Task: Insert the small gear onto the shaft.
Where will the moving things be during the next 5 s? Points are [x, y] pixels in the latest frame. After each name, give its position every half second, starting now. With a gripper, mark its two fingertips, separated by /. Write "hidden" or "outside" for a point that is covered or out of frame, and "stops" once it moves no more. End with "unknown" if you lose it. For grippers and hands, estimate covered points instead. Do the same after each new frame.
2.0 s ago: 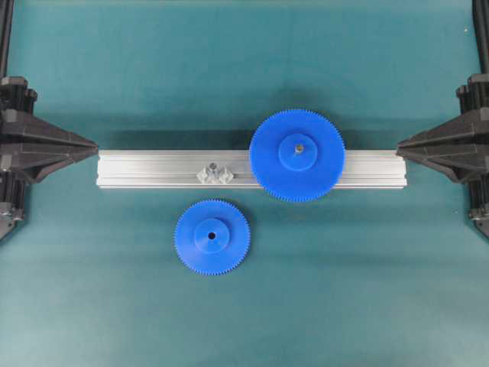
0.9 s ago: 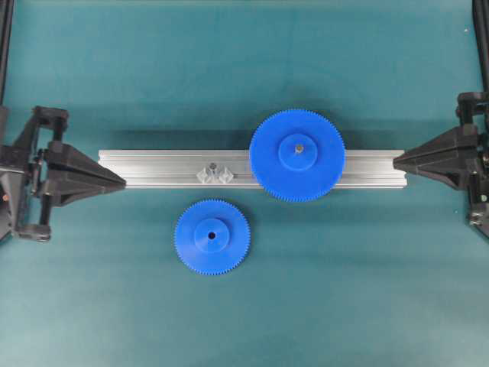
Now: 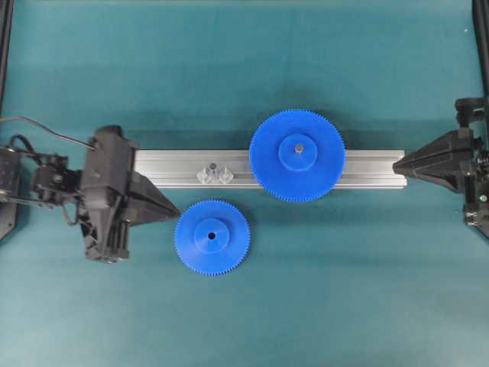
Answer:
robot's left gripper: [176, 212]/[176, 217] [198, 226]/[198, 230] [211, 230]/[211, 234] [216, 232]/[216, 237] [217, 232]/[216, 237] [217, 233]/[216, 237] [217, 233]/[217, 237] [216, 227]/[215, 243] [218, 211]/[214, 260] stops

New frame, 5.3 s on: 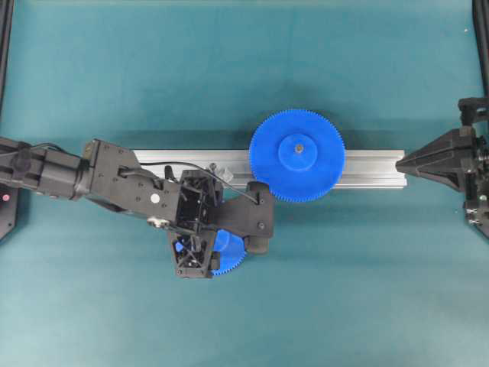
small blue gear: [212, 237] [212, 237] [212, 237] [212, 237] [212, 237] [215, 237] [212, 235] [204, 226] [197, 212] [197, 189] [202, 177]
robot's left gripper: [220, 211]/[217, 259] [218, 211]/[216, 259] [215, 211]/[212, 258] [215, 211]/[212, 258] [216, 218]/[213, 255] [220, 218]/[217, 255] [222, 214]/[219, 252] [211, 207]/[208, 247] [207, 190]/[204, 230] [209, 169]/[205, 210] [212, 155]/[209, 195]

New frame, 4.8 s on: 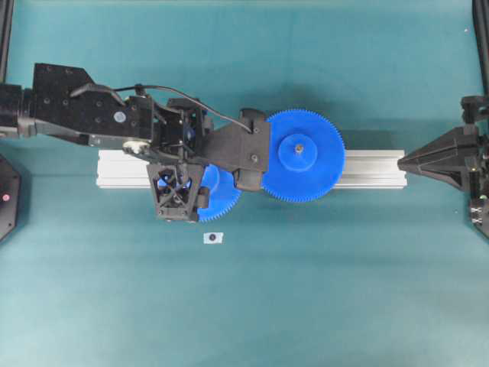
small blue gear: [200, 180] [205, 174] [209, 170] [212, 167] [214, 167] stops
robot's left gripper: [210, 158]/[206, 198] [216, 151]/[212, 191] [218, 148]/[215, 187] [220, 146]/[217, 184] [219, 145]/[216, 183] [217, 142]/[215, 180] [213, 142]/[210, 180] [213, 142]/[211, 180] [214, 142]/[211, 180] [215, 134]/[212, 183] [218, 130]/[215, 180]

